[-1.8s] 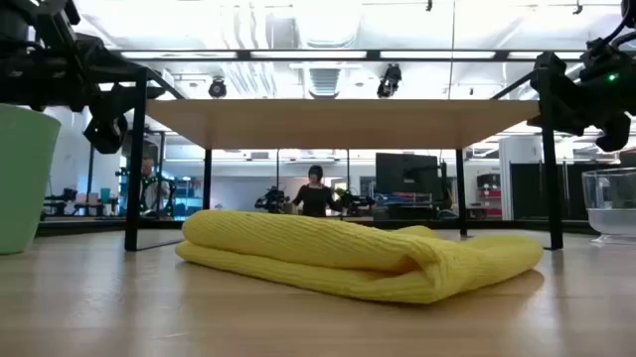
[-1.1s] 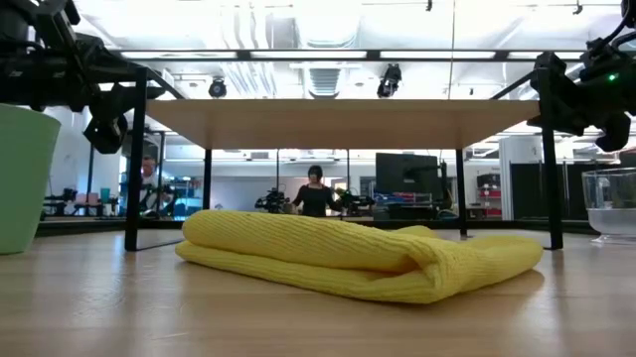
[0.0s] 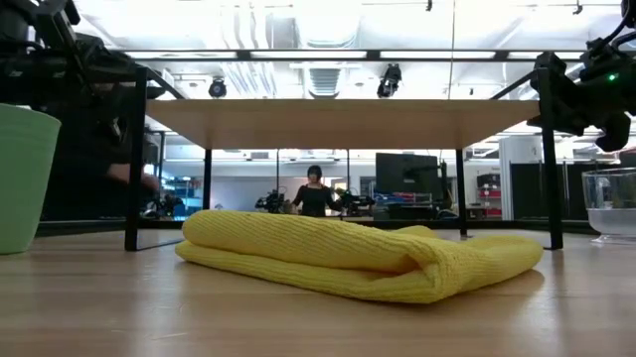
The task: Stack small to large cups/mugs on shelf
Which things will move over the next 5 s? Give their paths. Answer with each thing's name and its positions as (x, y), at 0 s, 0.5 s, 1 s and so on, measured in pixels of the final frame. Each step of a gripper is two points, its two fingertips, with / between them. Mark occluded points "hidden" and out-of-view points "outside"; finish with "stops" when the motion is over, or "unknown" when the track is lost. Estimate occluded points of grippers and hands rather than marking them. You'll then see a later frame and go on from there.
robot's left gripper: (155, 71)/(152, 59) (156, 72)/(152, 59) (157, 74)/(154, 61) (162, 58)/(162, 47) outside outside outside outside outside outside outside
robot's right gripper: (519, 117)/(524, 121) (517, 117)/(521, 121) (499, 101)/(501, 107) (508, 30)/(508, 37) outside/(484, 2) outside outside outside outside outside outside

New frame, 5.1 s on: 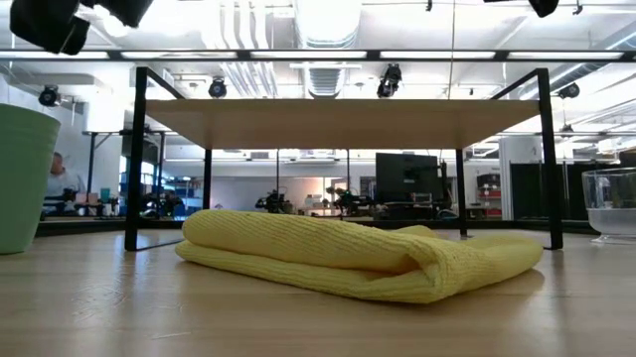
green plastic cup: (14, 178) (14, 178) (14, 178) (16, 175) (44, 136) (133, 24) (192, 26) (224, 46) (226, 53) (226, 60) (212, 67)
robot's left gripper: (35, 9)/outside outside/(4, 39) (14, 85)/(25, 77) (16, 81)/(18, 80) (37, 5)/(37, 5) outside outside outside outside outside outside
robot's right gripper: outside outside/(483, 9) (485, 0)/(485, 13) (488, 6)/(488, 18) stops

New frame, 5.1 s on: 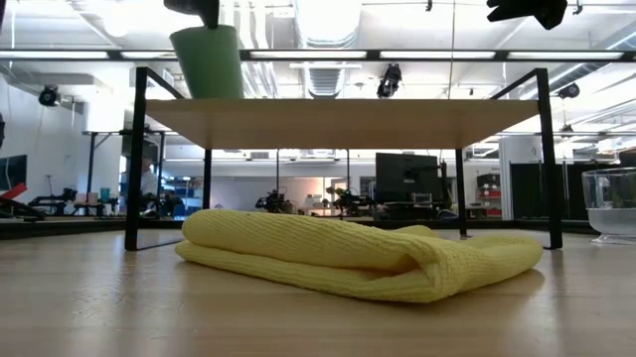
green plastic cup: (210, 68) (203, 60) (209, 52) (208, 52) (214, 50) (224, 46) (233, 44) stops
robot's left gripper: (210, 3)/(210, 3) outside outside outside outside outside outside outside outside (235, 6)/(235, 6) (236, 16)/(236, 16)

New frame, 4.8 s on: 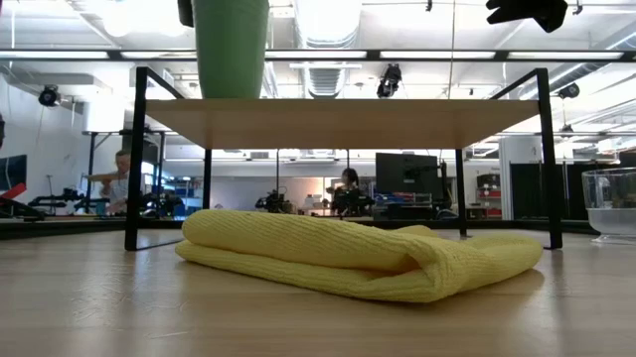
robot's left gripper: (235, 13)/(235, 13) (238, 19)/(238, 19) (240, 24)/(240, 24) (247, 5)/(247, 5) outside outside outside outside outside outside outside
robot's right gripper: (487, 8)/(487, 20) (487, 8)/(487, 20) (487, 8)/(487, 20) (487, 8)/(487, 20) (499, 8)/(497, 23) outside/(599, 26) outside outside outside outside outside

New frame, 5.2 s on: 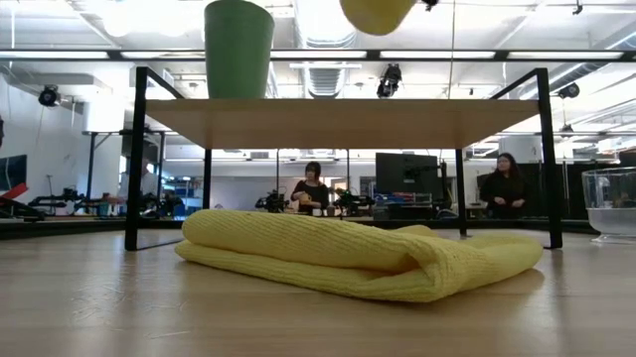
yellow mug: (380, 2) (362, 40) (347, 56) (353, 70) stops
robot's right gripper: outside (364, 49)/(364, 49) (349, 58)/(349, 58) (347, 57)/(347, 62) (342, 55)/(342, 59) (326, 39)/(327, 44) outside/(405, 5) (470, 27)/(470, 31) (519, 63)/(520, 66) (539, 110)/(539, 112) (576, 142)/(579, 145)

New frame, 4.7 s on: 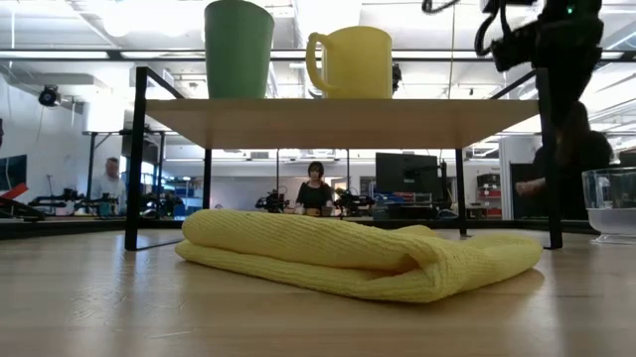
clear glass cup: (615, 205) (615, 205) (615, 205) (615, 205) (609, 190) (592, 151) (576, 112) (533, 70) (474, 52) (465, 66) (466, 66)
robot's right gripper: (553, 129)/(553, 131) (575, 141)/(580, 144) (616, 153)/(623, 154) (607, 165)/(611, 168) (615, 174)/(618, 175) (632, 184)/(632, 184) (570, 106)/(570, 106) (531, 36)/(531, 36) (470, 28)/(470, 28) (470, 42)/(470, 42) (469, 43)/(469, 43)

